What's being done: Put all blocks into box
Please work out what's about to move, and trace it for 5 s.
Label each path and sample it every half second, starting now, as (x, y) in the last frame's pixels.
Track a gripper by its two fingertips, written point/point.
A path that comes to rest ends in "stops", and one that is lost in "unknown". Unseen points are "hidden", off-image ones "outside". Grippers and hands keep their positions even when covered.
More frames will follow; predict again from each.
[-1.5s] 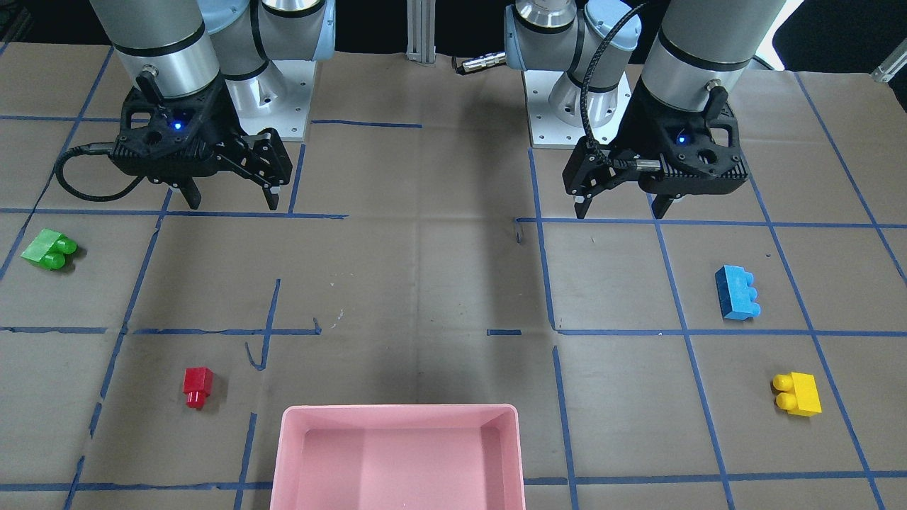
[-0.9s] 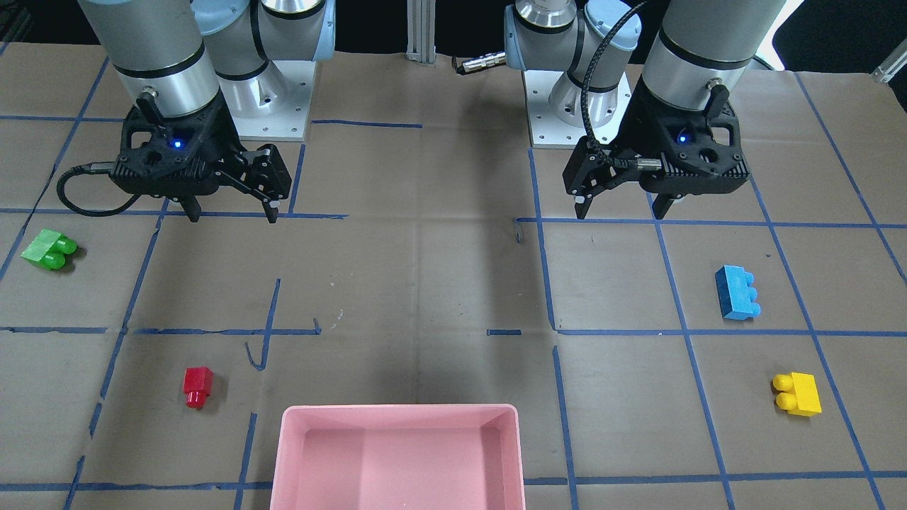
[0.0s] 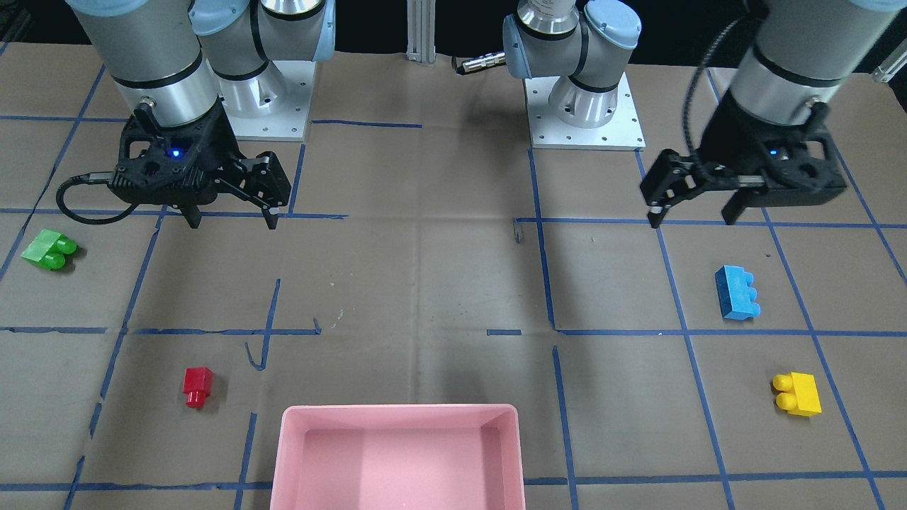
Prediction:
blue block: (737, 292) (737, 292) (737, 292) (737, 292) (737, 292) (737, 292) (738, 292) (739, 292) (759, 293) (800, 297) (804, 315)
robot's left gripper: (718, 221)/(651, 224) (847, 215)/(784, 216) (869, 208)/(812, 204) (834, 240)/(782, 235) (798, 271)/(751, 267) (777, 292)/(732, 287) (764, 301)/(721, 294) (758, 302)/(719, 295) (757, 301)/(729, 297) (810, 308)/(776, 303) (835, 326)/(795, 325)
robot's right gripper: (272, 226)/(202, 224) (273, 230)/(203, 229) (215, 238)/(144, 238) (74, 238)/outside (17, 245)/outside (20, 259)/outside (43, 271)/outside (50, 265)/(9, 252) (51, 256)/(10, 243) (54, 256)/(14, 243) (67, 255)/(28, 242)

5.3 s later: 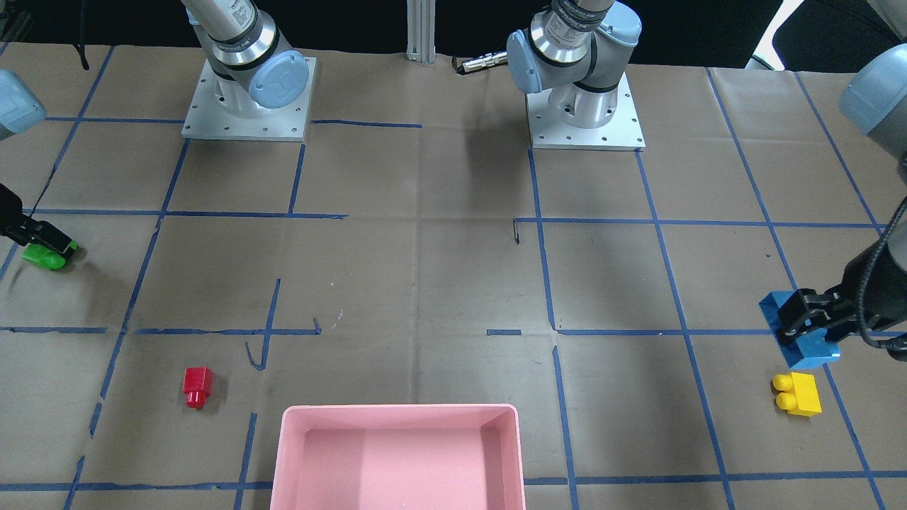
green block: (50, 252) (33, 250) (17, 248) (4, 246) hidden hidden hidden (217, 360) (340, 442) (373, 472) (387, 491)
blue block: (799, 330) (673, 382) (546, 433) (451, 473) (445, 480) (440, 486) stops
robot's left gripper: (787, 361)/(744, 363) (632, 423)/(583, 428) (521, 468)/(475, 473) (475, 486)/(432, 492) (480, 498)/(422, 505) (548, 481)/(473, 494) (728, 429)/(654, 439) (857, 384)/(787, 387) (894, 371)/(834, 368) (879, 380)/(825, 371) (839, 387)/(788, 379)
robot's right gripper: (68, 256)/(27, 243) (65, 257)/(34, 247) (52, 254)/(24, 245) outside outside outside (102, 315)/(42, 318) (263, 366)/(208, 368) (383, 451)/(331, 454) (403, 463)/(341, 466) (394, 471)/(314, 477)

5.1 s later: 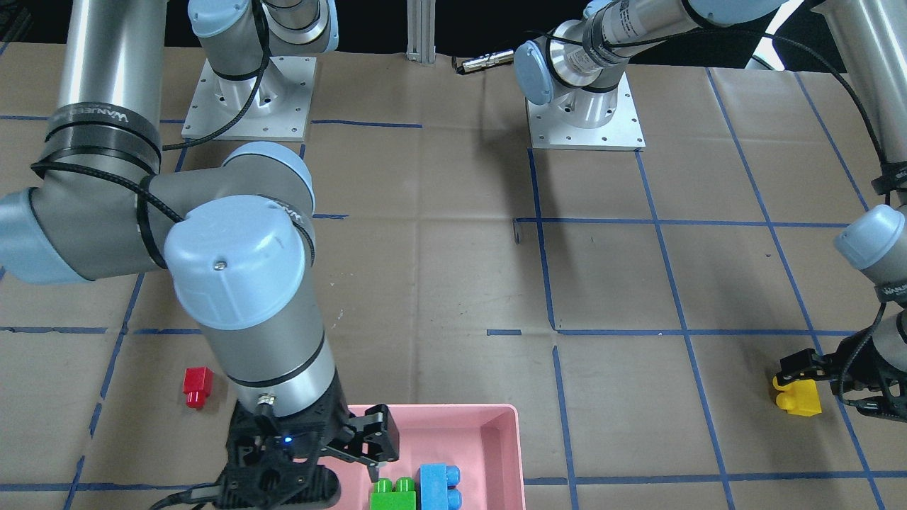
yellow block: (796, 394) (804, 397) (812, 399) (820, 402) (751, 429) (674, 459) (611, 483) hidden hidden hidden hidden
robot's left gripper: (830, 389)/(780, 380) (817, 398)/(768, 389) (807, 399)/(773, 393) (830, 406)/(795, 400) (873, 418)/(830, 411) (784, 453)/(738, 454) (594, 478)/(547, 487) (499, 501)/outside (485, 503)/outside (512, 487)/(443, 502) (630, 418)/(556, 427)
robot's right gripper: (369, 470)/(287, 477) (221, 404)/(138, 408) (168, 395)/(90, 394) (221, 388)/(160, 385) (224, 376)/(169, 372) (228, 374)/(177, 372) (229, 386)/(179, 384) (230, 385)/(182, 383) (228, 384)/(183, 382) (215, 385)/(190, 384) (193, 384)/(170, 383)

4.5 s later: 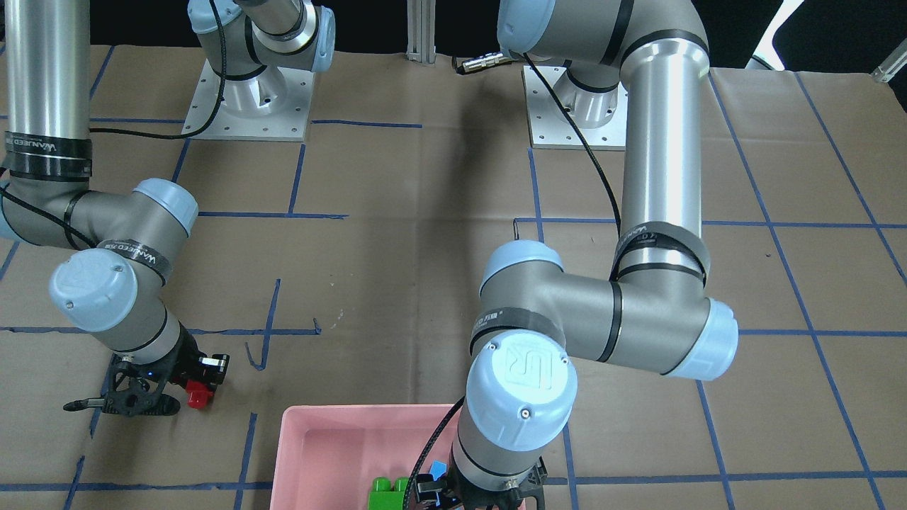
red block: (198, 388) (188, 376) (178, 365) (219, 381) (292, 415) (366, 450) (409, 454) stops
robot's left gripper: (508, 491)/(439, 506) (618, 425)/(543, 434) (718, 329)/(645, 330) (698, 238)/(629, 239) (658, 207)/(589, 207) stops
robot's right gripper: (217, 385)/(189, 384) (196, 385)/(173, 384) (179, 366)/(153, 365) (267, 368)/(241, 364) (371, 433)/(344, 427) (392, 456)/(366, 450) (412, 457)/(344, 441) (392, 439)/(318, 427) (292, 322)/(208, 317) (264, 203)/(187, 200) (277, 172)/(208, 168)

